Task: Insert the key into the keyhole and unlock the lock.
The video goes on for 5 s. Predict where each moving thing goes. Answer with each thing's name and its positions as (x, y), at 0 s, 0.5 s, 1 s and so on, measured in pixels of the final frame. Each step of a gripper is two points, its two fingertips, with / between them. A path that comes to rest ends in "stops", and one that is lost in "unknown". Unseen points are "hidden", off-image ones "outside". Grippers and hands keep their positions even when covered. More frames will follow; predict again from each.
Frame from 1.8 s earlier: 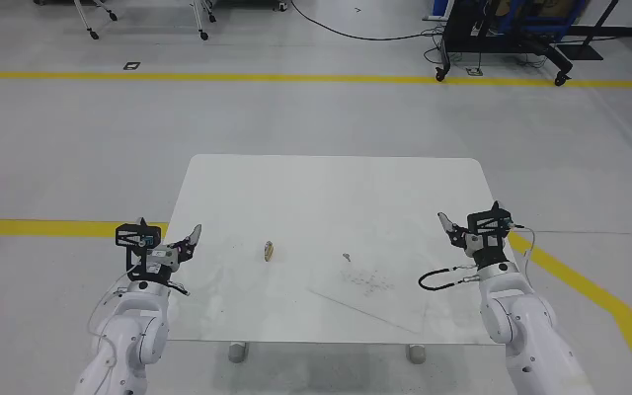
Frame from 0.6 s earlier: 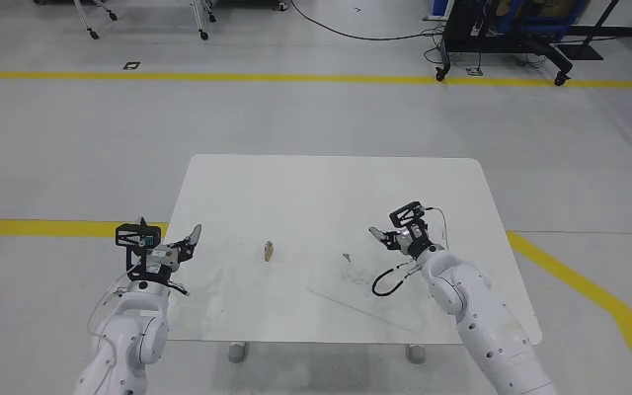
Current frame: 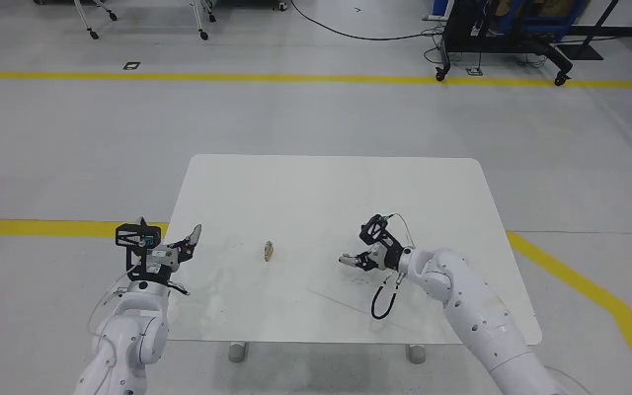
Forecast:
small silver key: (347, 257) (347, 257) hidden hidden hidden hidden hidden (342, 212) (342, 209) (342, 206) (343, 204)
robot's left gripper: (141, 220)/(205, 227) (141, 220)/(205, 227) (141, 220)/(205, 227) (141, 220)/(205, 227) (141, 221)/(205, 227) (191, 199)/(250, 215) (248, 185)/(298, 212) (277, 191)/(319, 225) (282, 194)/(320, 227) (285, 198)/(321, 229) (268, 169)/(313, 193)
robot's right gripper: (339, 263)/(364, 229) (340, 261)/(345, 248) (343, 248)/(344, 248) (327, 227)/(328, 227) (328, 228)/(328, 227) (333, 213)/(333, 213) (338, 212)/(338, 212) (339, 209)/(340, 208) (337, 210)/(337, 210) (339, 206)/(339, 206) (344, 197)/(345, 197)

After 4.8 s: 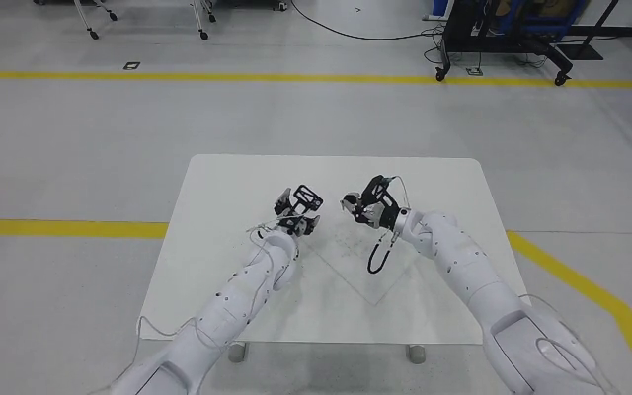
small silver key: (343, 204) (343, 202) (344, 200) (321, 203) (331, 193) (300, 212) (285, 219) stops
robot's left gripper: (283, 190)/(321, 219) (219, 158)/(274, 179) (191, 181)/(248, 197) (221, 191)/(253, 203) (225, 193)/(246, 197) (256, 210)/(267, 216) (273, 215)/(278, 219) (276, 217)/(279, 218) (281, 222)/(281, 222) (276, 216)/(276, 216) (276, 216)/(276, 216)
robot's right gripper: (341, 202)/(341, 201) (346, 194)/(346, 194) (344, 194)/(345, 194) (325, 195)/(325, 195) (337, 183)/(337, 183) (305, 201)/(305, 201) (288, 210)/(288, 210) (283, 212)/(283, 212) (282, 212)/(282, 212) (283, 211)/(283, 211) (294, 210)/(287, 213)

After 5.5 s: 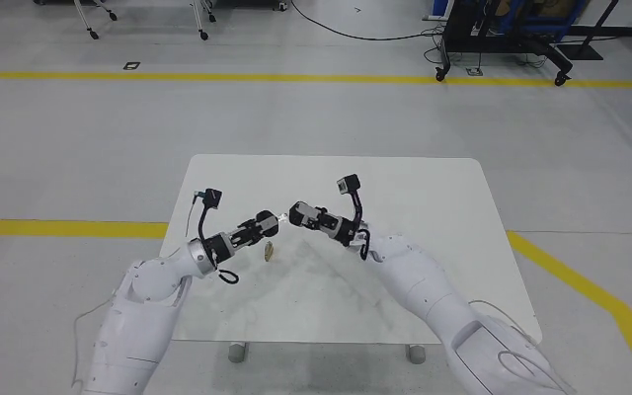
small silver key: (282, 218) (284, 228) (286, 238) (288, 243) (288, 240) (324, 206) stops
brass padlock: (269, 251) hidden hidden hidden (269, 251) (269, 251) (269, 251) (270, 249) (270, 237) (272, 227) (278, 220)
robot's left gripper: (278, 218)/(278, 218) (284, 241)/(284, 241) (286, 245)/(286, 245) (285, 243)/(285, 243) (280, 236)/(283, 232) (256, 222)/(272, 223) (249, 233)/(285, 258) (266, 242)/(277, 250) (269, 246)/(270, 246) (262, 207)/(262, 207) (272, 204)/(273, 204)
robot's right gripper: (300, 205)/(291, 210) (308, 218)/(299, 231) (292, 232)/(290, 236) (289, 238)/(288, 241) (291, 236)/(291, 236) (328, 204)/(327, 204) stops

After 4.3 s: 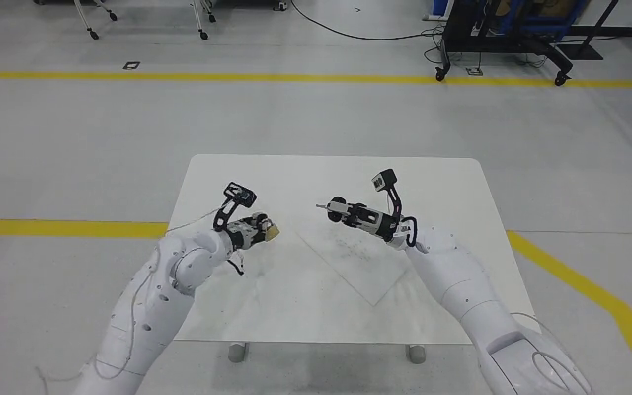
small silver key: (324, 206) (322, 204) (320, 202) (319, 201) (319, 206) (320, 211) (320, 221) (322, 241) (317, 253) stops
brass padlock: (270, 230) (276, 223) (282, 215) (288, 211) (291, 219) (294, 227) (299, 237) (305, 249) stops
robot's left gripper: (269, 222)/(270, 223) (260, 204)/(260, 204) (292, 202)/(292, 202) (295, 202)/(295, 202) (304, 223)/(304, 222) (306, 233)/(306, 232) (306, 232)/(306, 232) (314, 246)/(314, 246) stops
robot's right gripper: (328, 204)/(327, 204) (328, 204)/(327, 204) (328, 204)/(327, 204) (324, 198)/(324, 198) (321, 201)/(321, 201) (328, 209)/(328, 209) (313, 219)/(313, 219) (325, 242)/(325, 242) (321, 253)/(320, 252) (318, 255)/(318, 255) (315, 254)/(315, 254)

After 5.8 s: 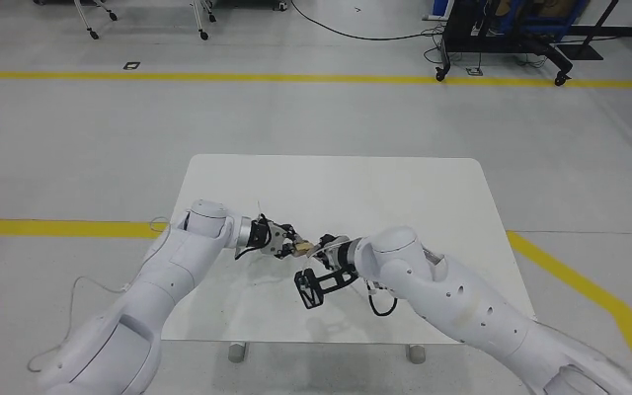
small silver key: (310, 253) (312, 246) (313, 238) (314, 234) hidden hidden (306, 223) (299, 212) (298, 211) (300, 211) (304, 208)
brass padlock: (301, 247) (302, 240) (302, 233) (302, 229) (302, 230) (300, 227) (296, 217) (289, 205) (289, 205) (291, 204) (293, 202)
robot's left gripper: (311, 245)/(311, 245) (308, 224)/(308, 224) (307, 225)/(308, 224) (308, 226)/(308, 226) (307, 227)/(307, 226) (308, 227)/(308, 227) (298, 203)/(298, 203) (290, 194)/(290, 194) stops
robot's right gripper: (314, 253)/(314, 253) (313, 241)/(313, 240) (314, 236)/(314, 235) (315, 234)/(315, 233) (310, 235)/(310, 235) (307, 233)/(306, 231) (309, 254)/(311, 198) (297, 243)/(322, 185) (292, 231)/(302, 201) (295, 217)/(298, 210) (306, 206)/(306, 206)

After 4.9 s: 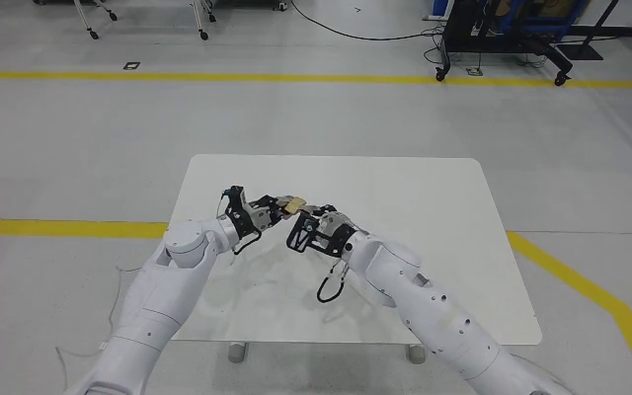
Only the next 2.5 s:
small silver key: (301, 210) (308, 205) (312, 215) (329, 239) stops
brass padlock: (292, 203) (295, 200) (301, 209) (321, 229) (326, 233) (326, 232)
robot's left gripper: (293, 199)/(293, 198) (290, 195)/(290, 194) (297, 204)/(297, 204) (323, 228)/(323, 228) (325, 225)/(330, 223) (293, 183)/(318, 156)
robot's right gripper: (302, 209)/(302, 208) (311, 203)/(311, 203) (318, 208)/(347, 175) (352, 201)/(394, 162) stops

